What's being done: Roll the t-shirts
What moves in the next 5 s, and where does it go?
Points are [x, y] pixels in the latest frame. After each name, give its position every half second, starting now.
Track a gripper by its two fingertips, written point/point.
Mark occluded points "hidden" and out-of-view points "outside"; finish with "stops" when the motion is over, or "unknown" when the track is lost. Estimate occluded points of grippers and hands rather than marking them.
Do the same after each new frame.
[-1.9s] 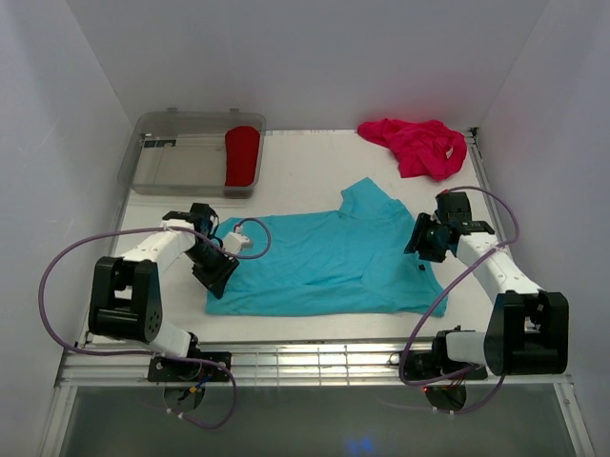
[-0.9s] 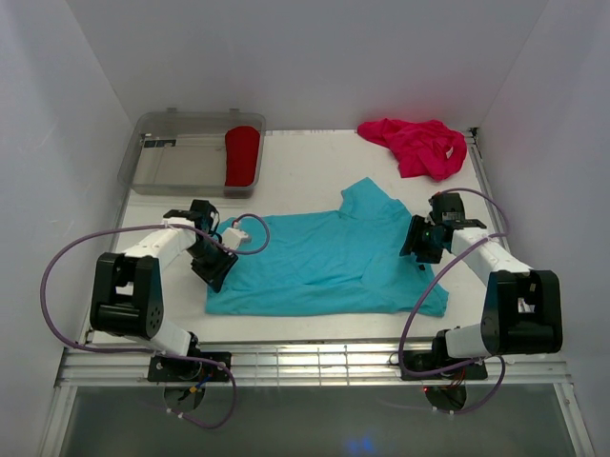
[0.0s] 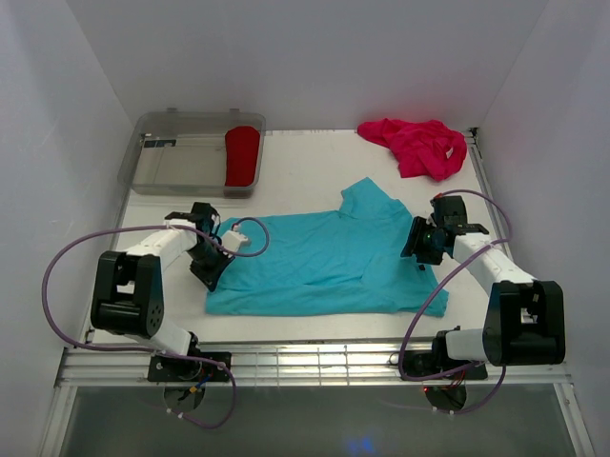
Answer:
robot's left gripper: [214, 289]/[214, 289] [214, 276]/[214, 276] [212, 277]/[212, 277] [212, 271]/[212, 271] [209, 260]/[209, 260] [206, 267]/[215, 274] [203, 219]/[219, 225] [203, 219]/[216, 223] [219, 228]/[222, 229] stops
robot's right gripper: [402, 254]/[416, 259] [400, 254]/[414, 258] [405, 256]/[405, 256] [407, 247]/[407, 247] [410, 244]/[410, 244] [407, 241]/[415, 243] [398, 174]/[415, 178] [364, 179]/[378, 181] [367, 184]/[371, 185] [375, 197]/[375, 197] [391, 226]/[391, 226]

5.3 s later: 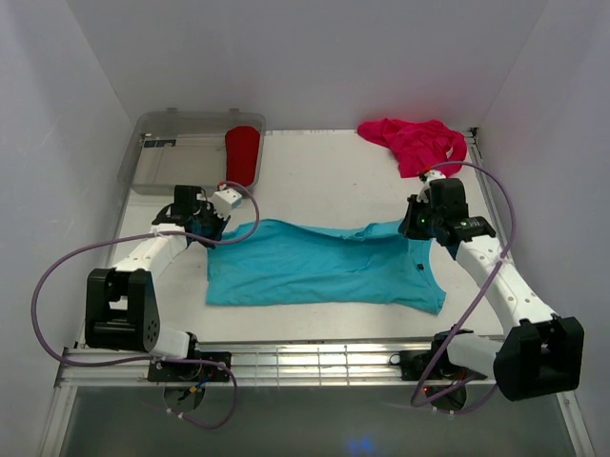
robot's left gripper: [220, 238]/[220, 238] [211, 261]/[220, 269] [227, 237]/[228, 239] [238, 248]/[239, 249] [234, 258]/[234, 258] [228, 278]/[228, 278] [211, 241]/[222, 249] [216, 261]/[224, 265] [221, 260]/[221, 260] [218, 229]/[218, 229] [213, 231]/[213, 231]
robot's right gripper: [400, 229]/[400, 229] [403, 271]/[403, 271] [402, 270]/[402, 270] [402, 270]/[402, 270] [402, 270]/[402, 270] [403, 270]/[403, 270] [403, 270]/[403, 270] [403, 271]/[403, 271] [404, 270]/[404, 270] [404, 217]/[404, 217] [415, 227]/[415, 227]

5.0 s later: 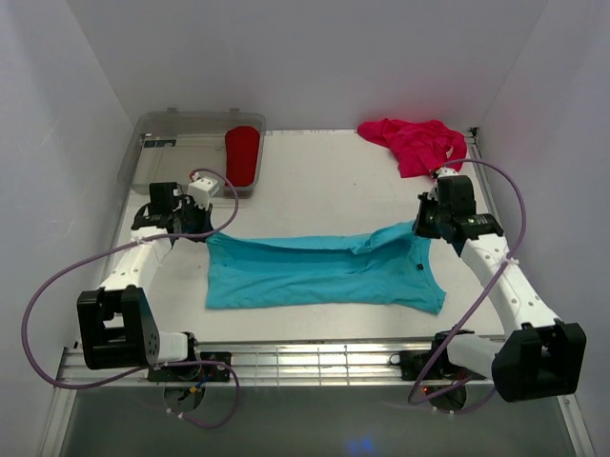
robot's left gripper: [213, 231]/[213, 231] [211, 252]/[211, 252] [210, 254]/[210, 254] [214, 265]/[217, 266] [202, 267]/[209, 271] [198, 259]/[207, 264] stops
robot's right gripper: [415, 227]/[415, 227] [412, 273]/[412, 273] [414, 275]/[414, 275] [415, 277]/[422, 279] [372, 242]/[372, 242] [367, 276]/[367, 276] [364, 278]/[365, 278] [363, 284]/[367, 283] [365, 282]/[367, 282] [360, 280]/[360, 280] [346, 283]/[354, 281]

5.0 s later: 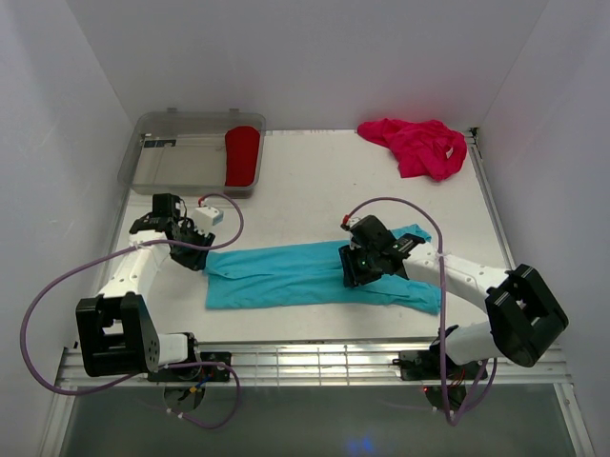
turquoise t-shirt: [332, 273] [332, 273] [332, 272] [332, 272] [332, 272] [333, 272] [336, 272] [336, 272] [336, 272] [335, 269] [329, 253]
robot's left gripper: [195, 260]/[204, 266] [189, 268]/[200, 276] [201, 261]/[212, 267] [206, 281]/[215, 284] [206, 281]/[214, 284] [205, 281]/[213, 284] [204, 281]/[213, 284] [203, 275]/[212, 278] [208, 262]/[217, 267] [216, 261]/[225, 265] [215, 270]/[224, 275]
robot's right gripper: [345, 284]/[355, 280] [353, 268]/[365, 266] [407, 256]/[419, 260] [407, 255]/[417, 258] [406, 256]/[416, 259] [407, 256]/[412, 258] [416, 256]/[416, 256] [416, 257]/[425, 259] [429, 263]/[429, 263] [412, 280]/[412, 280] [397, 206]/[397, 206]

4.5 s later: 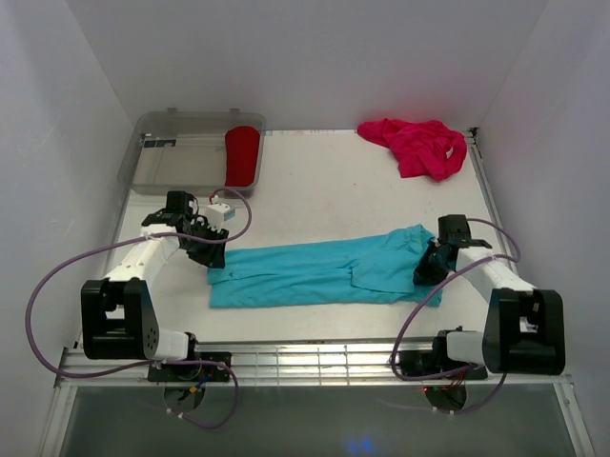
turquoise t-shirt: [335, 270] [330, 254] [326, 245] [325, 247] [319, 247] [318, 241] stops
robot's left gripper: [216, 261]/[225, 265] [215, 269]/[224, 274] [220, 267]/[228, 273] [223, 277]/[230, 284] [244, 312]/[248, 323] [269, 319]/[271, 334] [269, 309]/[273, 331] [257, 309]/[262, 331] [250, 309]/[256, 331] stops
robot's right gripper: [413, 282]/[413, 282] [399, 210]/[399, 210] [406, 189]/[406, 189] [400, 214]/[400, 214] [364, 179]/[364, 179] [349, 168]/[349, 168] [357, 149]/[360, 151] [354, 171]/[360, 173] [350, 178]/[353, 179] [353, 177]/[353, 177] [357, 174]/[357, 174]

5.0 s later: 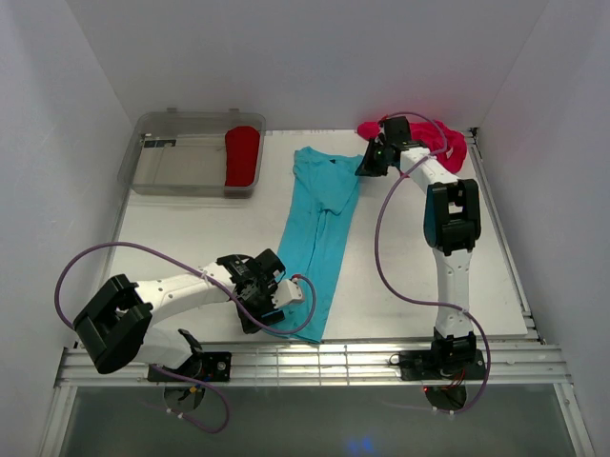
robot's left gripper: [250, 309]/[256, 332] [252, 312]/[256, 334] [253, 295]/[260, 317] [221, 258]/[240, 272] [222, 255]/[241, 269] [230, 256]/[246, 271] [243, 267]/[254, 285] [259, 280]/[262, 306] [287, 324]/[274, 349] [295, 324]/[281, 342] [294, 334]/[282, 346]
robot's right gripper: [357, 174]/[357, 174] [357, 179]/[363, 181] [368, 208]/[377, 210] [337, 315]/[347, 314] [319, 316]/[327, 317] [341, 314]/[341, 314] [350, 320]/[350, 320] [352, 314]/[365, 314] [348, 288]/[357, 277] [357, 337]/[352, 324] [353, 346]/[347, 335]

